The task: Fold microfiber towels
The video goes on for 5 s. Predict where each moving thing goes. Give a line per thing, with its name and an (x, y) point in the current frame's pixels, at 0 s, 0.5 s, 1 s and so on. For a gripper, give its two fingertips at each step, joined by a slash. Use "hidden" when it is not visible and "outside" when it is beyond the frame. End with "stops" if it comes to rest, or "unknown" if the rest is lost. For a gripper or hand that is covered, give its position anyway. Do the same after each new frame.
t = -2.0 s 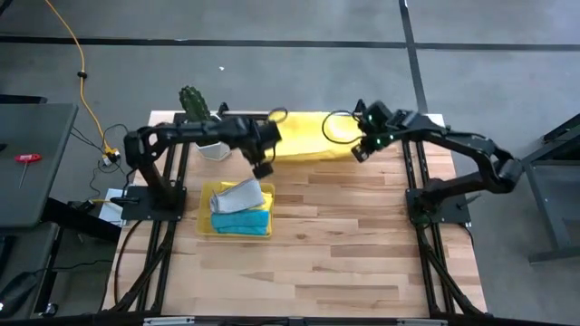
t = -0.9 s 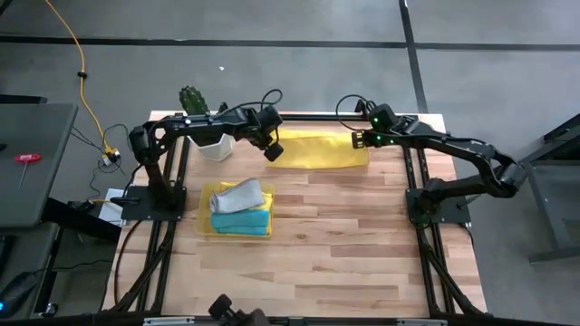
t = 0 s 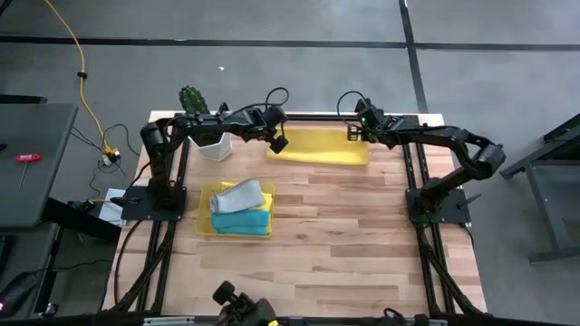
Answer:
robot's left gripper: (270, 130)/(270, 130) (266, 126)/(268, 128) (278, 126)/(283, 133) (304, 133)/(307, 140) (280, 139)/(280, 148) (272, 155)/(271, 163) (270, 154)/(269, 163) (273, 160)/(271, 168) (270, 158)/(269, 167) stops
robot's right gripper: (364, 134)/(364, 134) (364, 131)/(368, 132) (363, 136)/(373, 136) (362, 153)/(371, 153) (359, 148)/(367, 146) (359, 149)/(367, 147) (355, 172)/(359, 165) (360, 171)/(364, 162) (359, 170)/(362, 160) (361, 172)/(363, 163) (364, 175)/(366, 171)

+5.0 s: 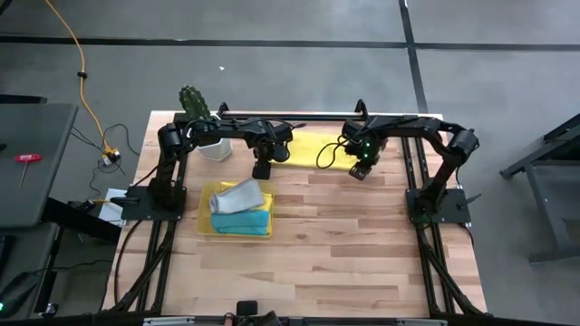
yellow microfiber towel: (316, 149) (316, 151) (316, 151) (316, 152) (317, 153) (319, 154) (316, 145) (320, 147) (325, 176) (327, 167) (329, 159)
robot's left gripper: (266, 159)/(265, 167) (268, 162)/(267, 170) (268, 162)/(267, 170) (268, 162)/(267, 170) (267, 163)/(267, 164) (264, 159)/(264, 159) (267, 145)/(267, 145) (267, 150)/(267, 150) (274, 178)/(274, 178) (273, 163)/(273, 163) (277, 152)/(278, 152)
robot's right gripper: (364, 175)/(366, 171) (360, 176)/(362, 171) (362, 172)/(364, 167) (364, 172)/(365, 168) (367, 173)/(368, 173) (366, 172)/(366, 172) (363, 154)/(363, 154) (368, 160)/(368, 160) (376, 177)/(376, 177) (374, 160)/(374, 160) (376, 156)/(376, 156)

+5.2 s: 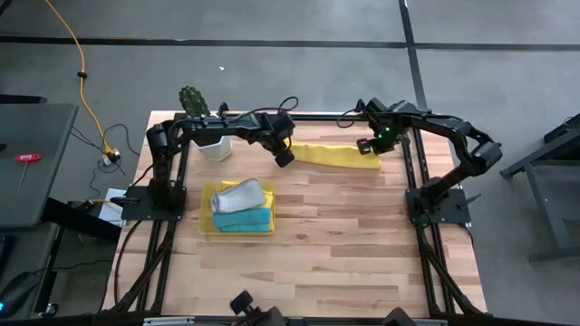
yellow microfiber towel: (330, 156) (329, 156) (330, 156) (334, 158) (338, 160) (342, 163) (346, 168) (345, 168) (333, 163) (311, 154) (305, 153)
robot's left gripper: (280, 148)/(281, 149) (278, 127)/(283, 132) (286, 136)/(290, 143) (305, 150)/(308, 156) (314, 134)/(317, 141) (306, 135)/(309, 142) (308, 158)/(308, 158) (309, 156)/(309, 156) (309, 151)/(309, 151) (298, 129)/(298, 129) (294, 124)/(294, 124)
robot's right gripper: (376, 155)/(377, 155) (376, 151)/(386, 149) (375, 162)/(384, 162) (374, 162)/(383, 163) (381, 166)/(382, 166) (386, 168)/(386, 168) (391, 175)/(391, 175) (388, 169)/(388, 169) (362, 157)/(362, 157) (322, 145)/(322, 145) (298, 148)/(298, 148)

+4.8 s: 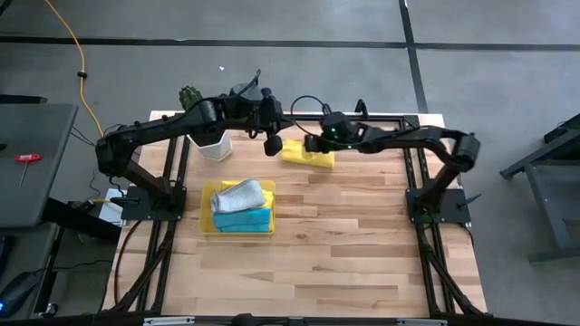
yellow microfiber towel: (307, 153) (303, 153) (300, 153) (299, 152) (299, 149) (298, 142) (273, 139) (228, 162) (200, 198) (225, 194) (234, 195)
robot's left gripper: (294, 124)/(294, 124) (294, 124)/(294, 124) (294, 124)/(294, 124) (293, 129)/(293, 129) (294, 128)/(294, 128) (256, 85)/(256, 85) (224, 76)/(224, 76) (223, 76)/(223, 76) (217, 75)/(217, 76) (214, 81)/(214, 81) (214, 81)/(214, 81)
robot's right gripper: (306, 146)/(306, 146) (292, 148)/(293, 148) (286, 131)/(290, 132) (319, 156)/(329, 154) (315, 157)/(324, 155) (315, 148)/(315, 148) (287, 129)/(287, 129) (246, 153)/(246, 153) (209, 182)/(209, 182) (247, 184)/(247, 184) (262, 203)/(262, 203)

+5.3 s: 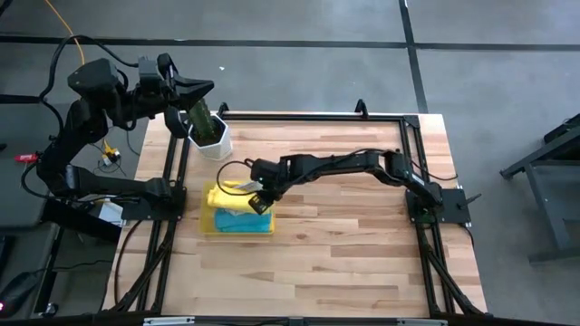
robot's left gripper: (214, 81)/(214, 81) (217, 92)/(217, 92) (237, 142)/(237, 142) (225, 165)/(225, 165) (226, 175)/(226, 175) (228, 182)/(228, 182) stops
robot's right gripper: (262, 204)/(263, 203) (271, 185)/(275, 175) (309, 174)/(312, 165) (327, 161)/(329, 156) (337, 174)/(337, 174) (347, 180)/(347, 180) (363, 182)/(363, 182) (363, 183)/(363, 183) (362, 177)/(362, 177) stops

